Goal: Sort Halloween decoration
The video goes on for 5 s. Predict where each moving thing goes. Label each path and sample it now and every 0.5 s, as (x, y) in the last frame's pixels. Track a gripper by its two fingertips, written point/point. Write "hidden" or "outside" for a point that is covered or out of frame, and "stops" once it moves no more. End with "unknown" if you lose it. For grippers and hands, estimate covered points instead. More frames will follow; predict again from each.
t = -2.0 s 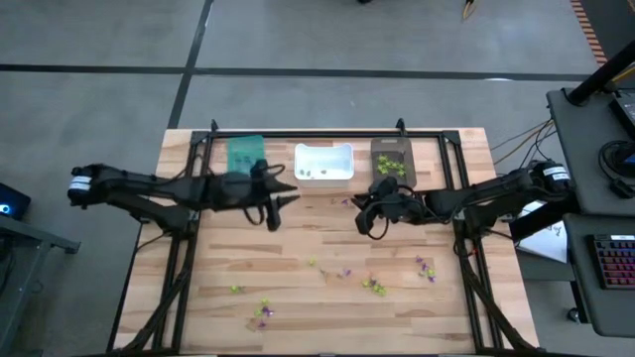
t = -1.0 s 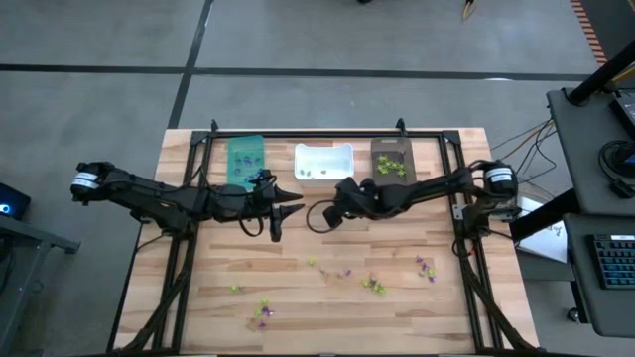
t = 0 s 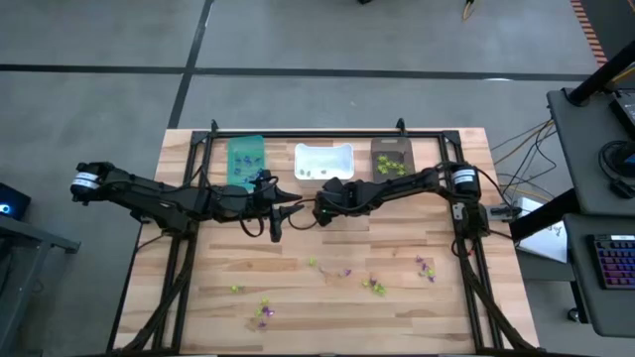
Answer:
robot's left gripper: (302, 198)/(304, 205) (302, 198)/(304, 205) (302, 198)/(304, 205) (302, 198)/(304, 205) (301, 199)/(303, 206) (301, 198)/(302, 205) (300, 199)/(302, 206) (300, 200)/(301, 207) (299, 201)/(300, 208) (298, 211)/(299, 218) (304, 230)/(304, 237)
robot's right gripper: (329, 203)/(337, 197) (329, 202)/(336, 197) (329, 202)/(335, 198) (331, 202)/(333, 200) (329, 201)/(331, 200) (318, 188)/(320, 186) (328, 159)/(329, 158) (336, 163)/(338, 161) (332, 164)/(338, 159) (332, 180)/(336, 173) (349, 227)/(351, 218)

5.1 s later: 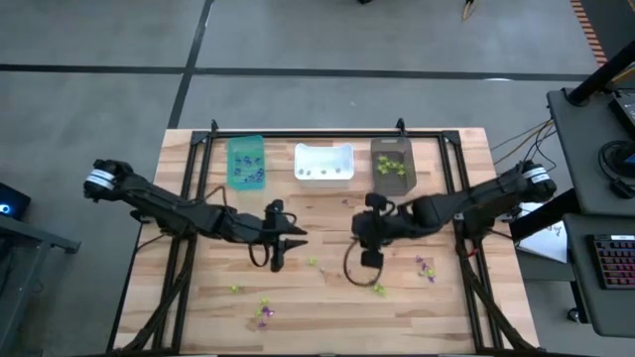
clear plastic spider: (322, 272) (322, 272) (322, 272) (322, 272) (322, 272) (322, 272) (324, 268) (323, 254) hidden hidden hidden
robot's left gripper: (307, 234)/(307, 241) (320, 255)/(320, 262) (327, 268)/(326, 278) (325, 265)/(323, 275) (324, 265)/(323, 273) (323, 267)/(323, 271) (325, 267)/(325, 270) (323, 240)/(322, 243) (307, 165)/(308, 168) (308, 157)/(310, 159) (315, 160)/(316, 162)
robot's right gripper: (352, 236)/(353, 228) (366, 262)/(366, 253) (364, 266)/(364, 257) (364, 265)/(364, 256) (364, 265)/(364, 256) (363, 265)/(363, 256) (363, 265)/(363, 256) (363, 263)/(363, 254) (361, 260)/(361, 252) stops

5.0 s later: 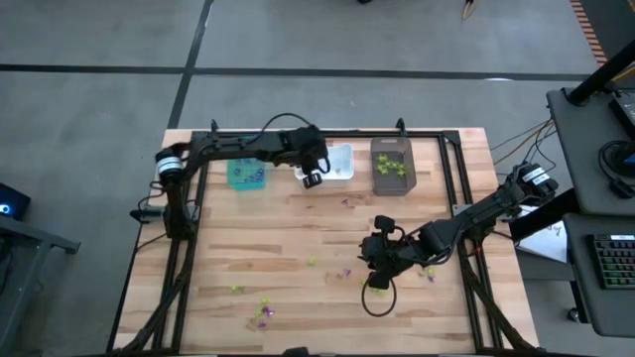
robot's left gripper: (315, 160)/(316, 162) (314, 166)/(314, 169) (315, 171)/(315, 173) (316, 167)/(315, 173) (333, 168)/(334, 174) (335, 178)/(335, 184) (331, 212)/(331, 219) (344, 249)/(344, 256) stops
robot's right gripper: (359, 256)/(360, 248) (359, 256)/(360, 248) (359, 256)/(360, 248) (359, 256)/(360, 248) (360, 263)/(363, 255) (367, 278)/(370, 272) (371, 285)/(375, 279) (381, 291)/(382, 284) (371, 286)/(372, 276) (364, 289)/(366, 276) (363, 288)/(365, 275)

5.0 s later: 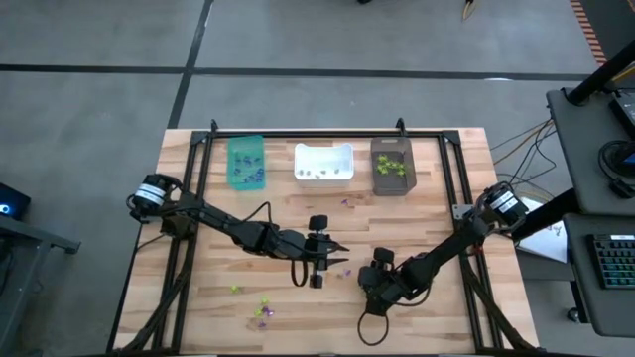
robot's left gripper: (348, 252)/(348, 259) (348, 252)/(348, 259) (348, 252)/(348, 259) (341, 246)/(340, 254) (328, 239)/(328, 246) (328, 240)/(327, 247) (327, 237)/(326, 245) (323, 236)/(323, 243) (317, 238)/(317, 245) (305, 240)/(306, 246) (295, 238)/(296, 244)
robot's right gripper: (363, 288)/(365, 275) (363, 288)/(364, 280) (362, 286)/(362, 284) (361, 281)/(362, 279) (350, 249)/(351, 247) (369, 169)/(371, 167) (390, 168)/(391, 167) (389, 168)/(393, 166) (388, 168)/(393, 165) (385, 169)/(390, 165) (352, 193)/(356, 188)

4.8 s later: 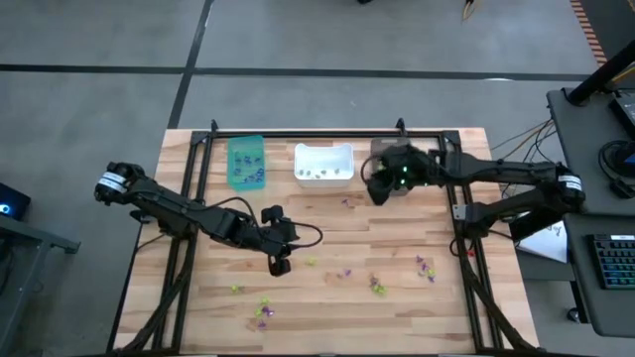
purple plastic spider: (345, 202) hidden hidden hidden hidden hidden hidden (317, 224) (291, 197) (267, 180) (250, 171)
robot's left gripper: (299, 239)/(300, 246) (293, 228)/(294, 234) (293, 216)/(295, 222) (292, 216)/(294, 223) (292, 216)/(294, 223) (293, 217)/(295, 223) (292, 217)/(294, 223) (293, 234)/(294, 241) (275, 221)/(277, 228) (259, 208)/(261, 215) (259, 208)/(261, 215)
robot's right gripper: (366, 181)/(370, 177) (346, 206)/(349, 202) (344, 205)/(348, 200) (344, 204)/(348, 199) (343, 204)/(347, 199) (344, 207)/(347, 204) (342, 211)/(342, 211) (326, 222)/(326, 222) (293, 198)/(293, 198) (267, 175)/(267, 175) (252, 168)/(252, 168)

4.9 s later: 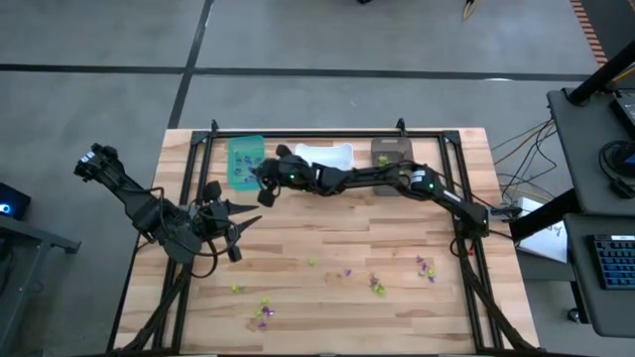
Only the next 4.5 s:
robot's left gripper: (259, 208)/(261, 215) (259, 208)/(261, 215) (254, 215)/(256, 222) (244, 270)/(245, 276) (224, 293)/(225, 299) (227, 289)/(227, 296) (230, 288)/(231, 297) (232, 286)/(233, 294) (232, 289)/(232, 290) (230, 289)/(230, 289)
robot's right gripper: (253, 169)/(253, 169) (253, 168)/(255, 164) (279, 190)/(281, 182) (316, 224)/(317, 216) (341, 246)/(341, 238) stops

